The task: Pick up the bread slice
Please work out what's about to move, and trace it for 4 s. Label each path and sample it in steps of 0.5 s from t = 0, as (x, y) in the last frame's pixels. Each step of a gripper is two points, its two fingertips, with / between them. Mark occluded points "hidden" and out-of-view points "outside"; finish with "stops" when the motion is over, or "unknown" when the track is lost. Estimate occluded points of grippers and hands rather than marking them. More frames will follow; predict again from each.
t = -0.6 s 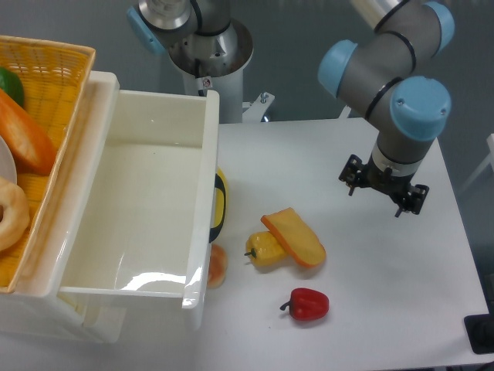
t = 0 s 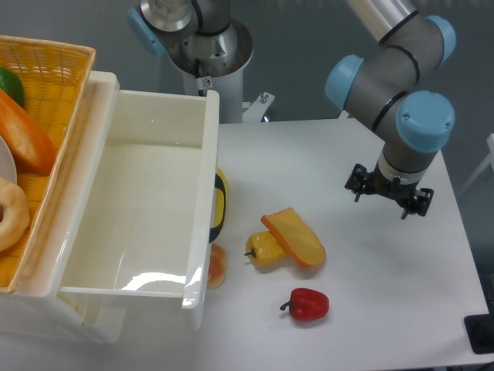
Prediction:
bread slice: (295, 237) (295, 237) (295, 237) (295, 237) (295, 237) (295, 237) (296, 237) (306, 233) (314, 230)
black robot gripper: (356, 201)/(402, 219) (336, 222)/(381, 227) (315, 242)/(360, 236) (299, 259)/(342, 244) (288, 272)/(327, 253) (290, 272)/(322, 256) (299, 268)/(315, 260) (316, 260)/(324, 255) (326, 254)/(333, 250)

